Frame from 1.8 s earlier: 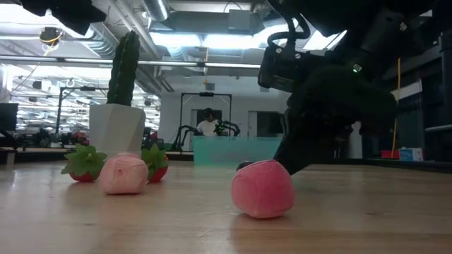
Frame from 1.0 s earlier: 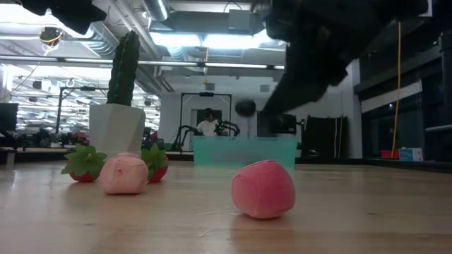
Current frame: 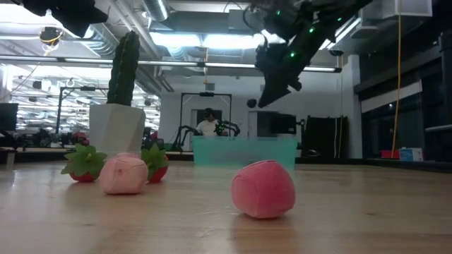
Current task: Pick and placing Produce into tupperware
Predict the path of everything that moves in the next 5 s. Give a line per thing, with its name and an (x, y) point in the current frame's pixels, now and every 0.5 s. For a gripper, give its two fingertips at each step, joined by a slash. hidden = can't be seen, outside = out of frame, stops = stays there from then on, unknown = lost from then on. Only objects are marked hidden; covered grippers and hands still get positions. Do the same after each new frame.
robot's left gripper: (106, 17)/(93, 5) (106, 17)/(93, 6) (111, 20)/(101, 10) (111, 20)/(101, 10) (110, 19)/(99, 9) (110, 19)/(99, 9) (110, 19)/(99, 9) (110, 19)/(99, 9) (110, 20)/(99, 9) (110, 20)/(99, 9) (109, 23)/(98, 13)
robot's right gripper: (259, 107)/(259, 107) (259, 128)/(259, 128) (256, 143)/(256, 143) (259, 152)/(259, 152) (260, 146)/(263, 146) (267, 84)/(270, 86) (307, 70)/(308, 75) (367, 79)/(367, 86) (394, 79)/(397, 90) (422, 108)/(431, 129) outside

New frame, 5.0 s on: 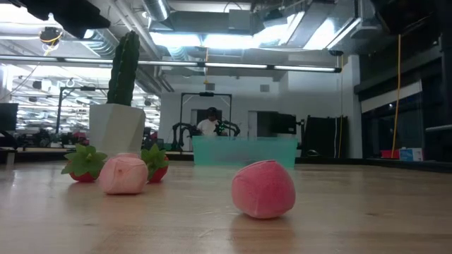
robot's right gripper: outside outside outside outside outside outside outside outside (321, 70)/(328, 75) (234, 42)/(240, 45) (231, 89)/(235, 91)

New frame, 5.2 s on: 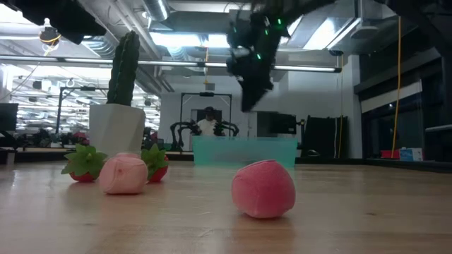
robot's left gripper: (105, 31)/(94, 21) (111, 32)/(103, 25) (115, 33)/(110, 28) (115, 33)/(110, 28) (115, 33)/(110, 28) (115, 33)/(110, 28) (115, 33)/(110, 28) (115, 33)/(110, 28) (110, 24)/(100, 15) (119, 30)/(104, 10) (116, 110)/(107, 105)
robot's right gripper: (242, 110)/(246, 111) (262, 136)/(265, 136) (265, 148)/(268, 148) (266, 160)/(266, 160) (264, 159)/(265, 158) (265, 154)/(268, 154) (263, 123)/(266, 125) (260, 87)/(261, 92) (245, 72)/(244, 83) (270, 62)/(262, 81) (263, 37)/(254, 66)

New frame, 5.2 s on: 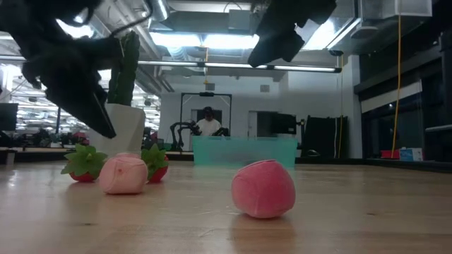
light pink toy peach: (128, 164) (128, 164) (128, 164) (127, 164) (127, 164) (126, 164) (161, 130) (195, 97) (208, 100) (216, 125) hidden
robot's left gripper: (114, 136)/(109, 135) (116, 163)/(111, 167) (133, 168)/(130, 171) (139, 164)/(138, 169) (139, 164)/(138, 168) (139, 165)/(139, 167) (151, 151)/(152, 151) (207, 93)/(209, 92) (210, 102)/(213, 101) (222, 128)/(225, 128) (217, 136)/(220, 136)
robot's right gripper: (262, 38)/(253, 66) (263, 39)/(252, 65) (263, 38)/(252, 65) (263, 38)/(252, 65) (263, 38)/(252, 65) (263, 38)/(253, 65) (280, 47)/(265, 67) outside/(276, 12) (279, 12)/(276, 20) (283, 17)/(281, 26) (292, 26)/(290, 34)

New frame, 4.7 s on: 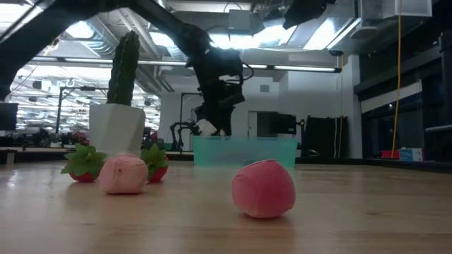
robot's left gripper: (225, 134)/(228, 134) (217, 136)/(219, 136) (214, 151)/(216, 152) (217, 152)/(221, 153) (224, 119)/(229, 118) (209, 91)/(212, 89) (206, 38)/(208, 33) (164, 17)/(162, 8) (134, 18)/(122, 2) (118, 35)/(97, 9) (104, 47)/(82, 23)
robot's right gripper: (286, 20)/(284, 29) (292, 26)/(289, 34) (292, 27)/(289, 34) (292, 27)/(289, 34) (292, 27)/(290, 35) (292, 26)/(290, 35) (293, 27)/(292, 36) (299, 47)/(298, 55) (299, 73)/(299, 83) (296, 67)/(297, 79) (296, 68)/(296, 79)

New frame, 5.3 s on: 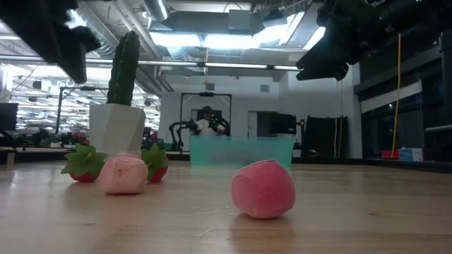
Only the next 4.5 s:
red toy strawberry: (85, 164) (85, 164) (85, 164) (76, 164) (75, 165) (80, 154) (89, 135) (98, 116) (178, 69) (209, 102)
robot's left gripper: (82, 82)/(55, 63) (99, 129)/(72, 127) (119, 140)/(88, 148) (112, 159)/(79, 172) (110, 160)/(85, 170) (110, 169)/(95, 174) (101, 172)/(99, 172) (133, 127)/(133, 127) (202, 59)/(202, 59) (230, 99)/(230, 99)
robot's right gripper: (296, 68)/(296, 79) (296, 68)/(297, 79) (297, 69)/(297, 80) (297, 69)/(297, 80) (297, 70)/(298, 81) (298, 70)/(298, 81) (302, 77)/(302, 87) stops

